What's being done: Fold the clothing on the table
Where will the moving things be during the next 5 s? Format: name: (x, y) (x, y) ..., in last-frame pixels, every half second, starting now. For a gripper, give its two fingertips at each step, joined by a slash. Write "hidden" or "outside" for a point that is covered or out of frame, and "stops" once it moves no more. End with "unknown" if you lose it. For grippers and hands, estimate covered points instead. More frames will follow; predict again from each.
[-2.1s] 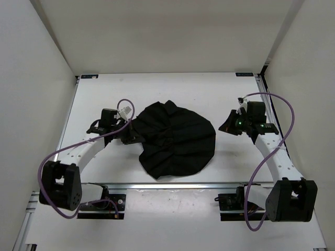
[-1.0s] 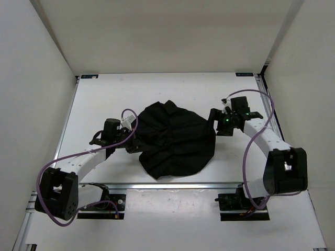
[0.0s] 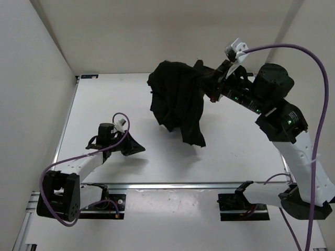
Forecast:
black pleated skirt: (178, 97) (188, 140) (188, 139) (189, 138) (189, 138) (170, 145) (155, 154) (154, 154) (158, 145) (171, 115) (179, 107)
robot's left gripper: (144, 149)/(144, 149) (139, 147)/(139, 147) (174, 111)/(180, 113) (180, 123)/(193, 127) (188, 133)/(188, 133) (160, 127)/(160, 127) (155, 151)/(155, 151) (155, 153)/(155, 153) (154, 144)/(154, 144) (177, 100)/(183, 100) (167, 130)/(174, 131)
robot's right gripper: (191, 77)/(191, 77) (180, 121)/(186, 118) (213, 114)/(220, 114) (224, 119)/(231, 120) (224, 120)/(229, 121) (220, 121)/(226, 123) (192, 111)/(197, 112) (185, 116)/(190, 117) (187, 141)/(187, 141) (193, 140)/(195, 140) (207, 130)/(212, 131)

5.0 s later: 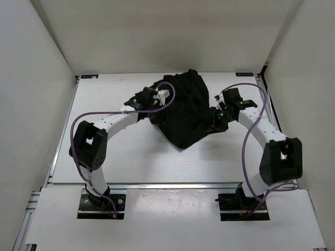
black pleated skirt: (179, 107) (179, 107) (177, 104) (176, 103) (172, 103) (174, 106) (180, 111) (187, 117) (188, 118) (189, 119) (191, 120)
robot's left gripper: (166, 125)/(173, 125) (187, 123)/(192, 123) (193, 123)/(194, 124) (194, 126)/(195, 126) (180, 118)/(181, 118) (183, 126)/(184, 126) (180, 123)/(181, 123) (162, 97)/(164, 97) (177, 112)/(186, 114) (186, 116)/(195, 118) (190, 119)/(190, 119)
robot's right gripper: (205, 131)/(210, 132) (207, 132)/(208, 132) (202, 130)/(202, 130) (204, 134)/(204, 134) (205, 132)/(205, 132) (192, 128)/(192, 128) (195, 143)/(195, 143) (202, 151)/(202, 151) (203, 151)/(203, 151) (204, 152)/(204, 152) (207, 152)/(207, 152)

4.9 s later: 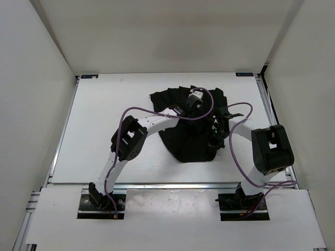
black pleated skirt: (191, 120) (192, 121) (192, 121) (192, 121) (187, 123) (180, 124) (175, 125) (175, 125) (174, 125) stops
robot's left gripper: (192, 120)/(192, 120) (174, 104)/(183, 105) (183, 122)/(191, 124) (187, 120)/(187, 120) (148, 112)/(148, 112) (146, 125)/(147, 124) (162, 131)/(166, 130) (175, 124)/(184, 127) (172, 132)/(181, 136) (168, 136)/(177, 141) (167, 143)/(167, 143)
robot's right gripper: (207, 152)/(207, 152) (209, 153)/(209, 153) (210, 153)/(210, 153) (211, 153)/(211, 153) (211, 149)/(211, 149) (206, 141)/(207, 141) (205, 135)/(210, 135) (198, 134)/(203, 135) (201, 141)/(205, 142) (200, 146)/(205, 147) (201, 158)/(202, 158)

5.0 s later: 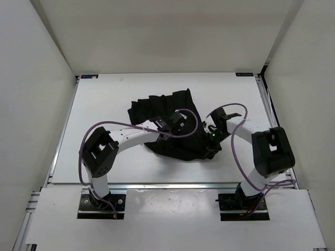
black pleated skirt: (172, 125) (172, 123) (171, 121) (169, 127) (167, 133) (166, 134) (166, 133) (165, 124) stops
robot's left gripper: (167, 143)/(167, 143) (165, 138)/(165, 138) (157, 135)/(157, 135) (137, 141)/(137, 141) (141, 143)/(142, 142) (145, 132)/(145, 132) (144, 143)/(144, 143) (149, 140)/(149, 140) (151, 143)/(159, 145) (154, 142)/(162, 145) (148, 145)/(157, 145)
robot's right gripper: (201, 158)/(202, 158) (189, 123)/(189, 123) (183, 126)/(183, 126) (190, 131)/(190, 131) (188, 128)/(188, 128) (187, 146)/(189, 146) (196, 143)/(197, 143) (196, 121)/(203, 122) (182, 134)/(189, 134) (183, 133)/(190, 133) (187, 134)/(194, 135)

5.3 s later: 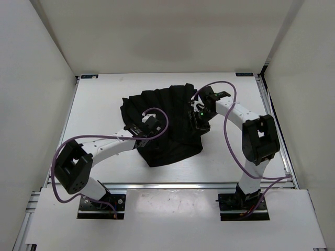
black pleated skirt: (165, 124) (165, 124) (165, 123) (163, 123) (157, 125) (152, 127) (149, 130) (156, 124) (169, 117) (171, 127) (166, 135)
robot's left gripper: (148, 148)/(157, 148) (153, 154)/(153, 154) (154, 147)/(154, 147) (141, 143)/(141, 143) (128, 149)/(128, 149) (125, 151)/(125, 151) (124, 152)/(124, 152) (126, 148)/(126, 148) (143, 104)/(143, 104) (131, 158)/(131, 158) (132, 160)/(134, 160)
robot's right gripper: (188, 137)/(195, 137) (187, 136)/(194, 136) (181, 149)/(188, 149) (184, 154)/(190, 153) (189, 148)/(196, 148) (186, 141)/(193, 142) (184, 141)/(188, 143) (192, 139)/(192, 139) (204, 126)/(204, 126) (204, 152)/(204, 152) (206, 146)/(209, 147)

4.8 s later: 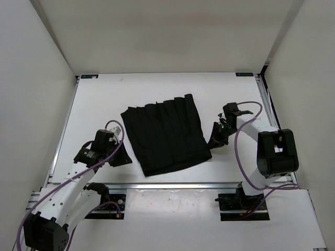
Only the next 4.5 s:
black pleated skirt: (166, 135) (166, 135) (166, 135) (167, 135) (171, 132) (168, 133) (159, 138) (152, 142) (155, 136) (173, 113)
robot's left gripper: (129, 162)/(132, 161) (134, 165)/(137, 164) (133, 157)/(140, 153) (139, 161)/(146, 158) (145, 160)/(145, 160) (162, 118)/(162, 118) (130, 169)/(130, 169) (128, 170)/(128, 170) (127, 169)/(127, 169) (142, 116)/(142, 116)
robot's right gripper: (207, 147)/(209, 148) (206, 143)/(209, 144) (206, 141)/(208, 142) (209, 141)/(212, 142) (212, 142)/(214, 143) (217, 140)/(219, 141) (207, 146)/(210, 147) (196, 150)/(200, 153) (190, 159)/(190, 159) (212, 112)/(212, 112)

